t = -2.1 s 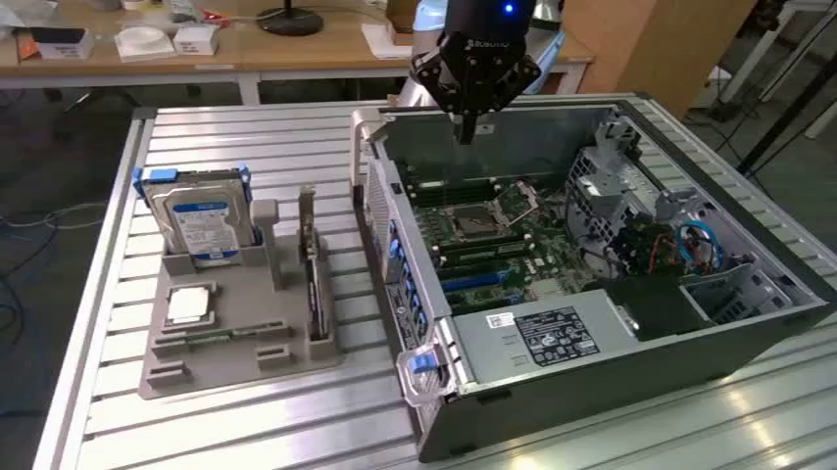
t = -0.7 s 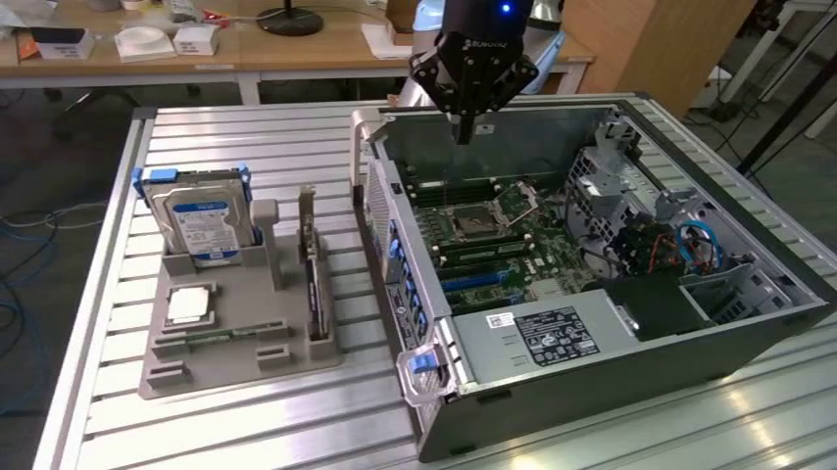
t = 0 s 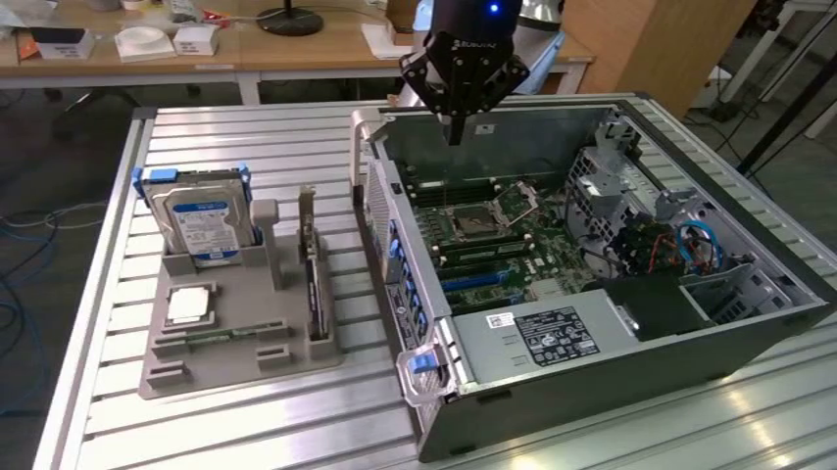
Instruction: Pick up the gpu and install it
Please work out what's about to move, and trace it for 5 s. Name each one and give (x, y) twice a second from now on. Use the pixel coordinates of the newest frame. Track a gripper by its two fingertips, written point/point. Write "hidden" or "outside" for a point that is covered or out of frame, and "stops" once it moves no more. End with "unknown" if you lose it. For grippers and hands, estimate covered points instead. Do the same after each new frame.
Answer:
gripper: (450, 142)/(450, 142) (444, 143)/(443, 143) (436, 143)/(436, 143) (430, 144)/(429, 144) (423, 145)/(422, 145) (415, 145)/(415, 145) (406, 146)/(405, 146) (395, 148)/(394, 148) (382, 149)/(382, 149) (368, 151)/(368, 151) (353, 152)/(352, 152)

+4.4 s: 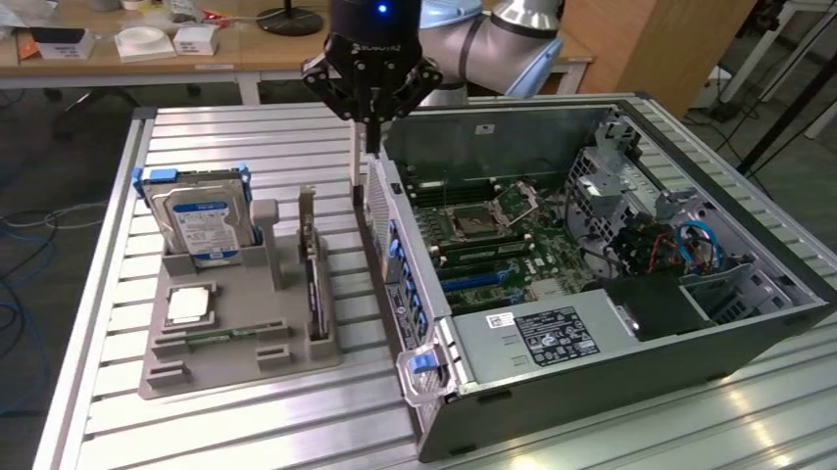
gripper: (371, 150)/(370, 150) (356, 152)/(355, 152) (342, 153)/(341, 153) (332, 154)/(332, 154) (332, 154)/(332, 154) (332, 154)/(331, 154) (331, 154)/(331, 154) (325, 155)/(324, 155) (319, 155)/(319, 155) (313, 156)/(312, 156) (310, 156)/(310, 156)

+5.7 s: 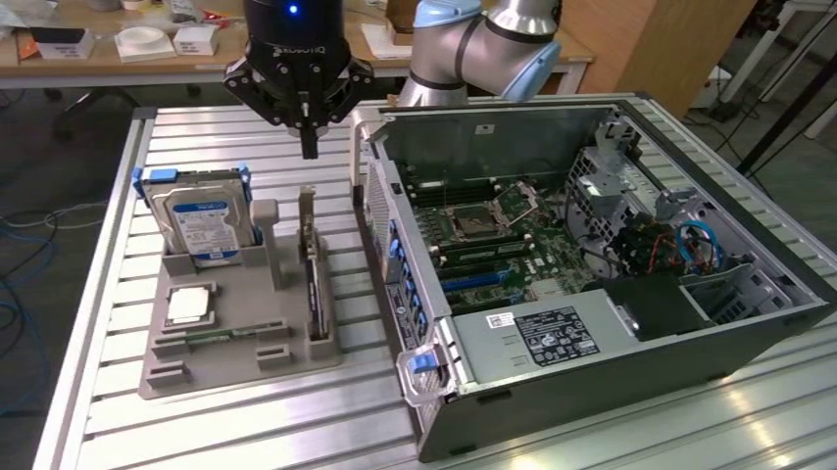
gripper: (310, 156)/(309, 156) (311, 156)/(309, 156) (321, 156)/(299, 157) (329, 154)/(291, 156) (329, 155)/(291, 156) (329, 157)/(291, 159) (329, 165)/(292, 166) (329, 172)/(292, 174) (329, 181)/(292, 183) (329, 189)/(293, 191) (330, 196)/(293, 198)

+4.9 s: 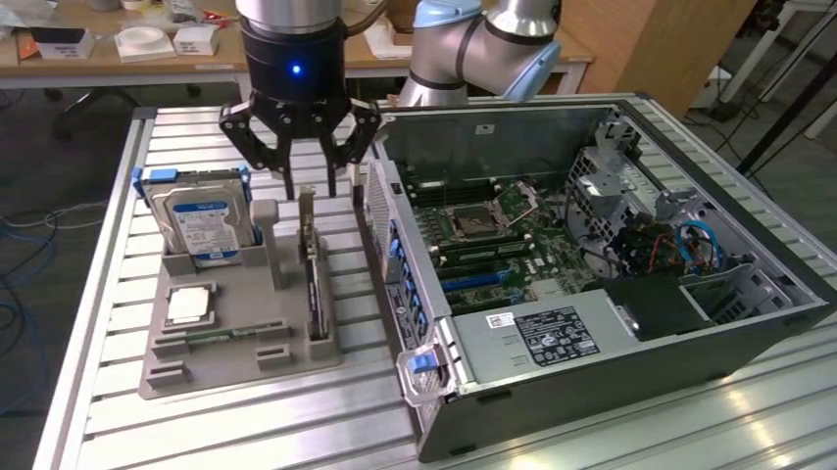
gripper: (330, 194)/(293, 197) (331, 203)/(294, 205) (331, 211)/(295, 213) (332, 217)/(295, 219) (332, 217)/(295, 220) (332, 218)/(296, 220) (332, 221)/(296, 223) stops

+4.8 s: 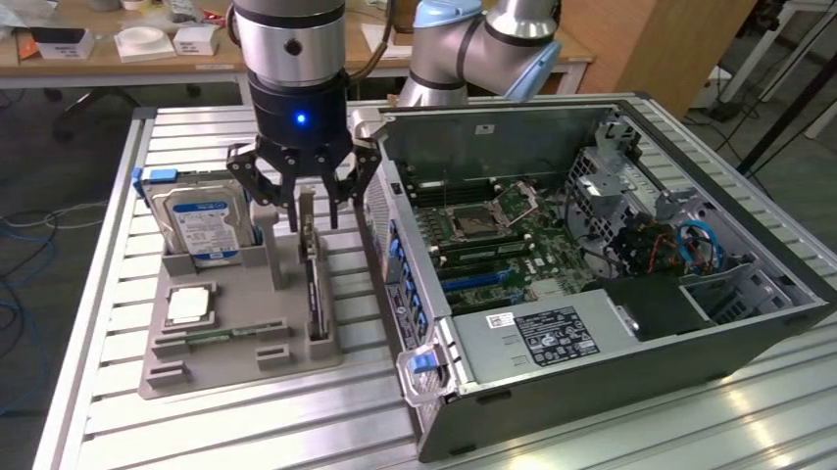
gripper: (332, 225)/(297, 228) (333, 230)/(297, 233) (331, 239)/(296, 242) (323, 245)/(288, 248) (323, 251)/(289, 254) (323, 253)/(289, 256) (324, 255)/(289, 258) (324, 260)/(290, 263) (324, 265)/(291, 268) stops

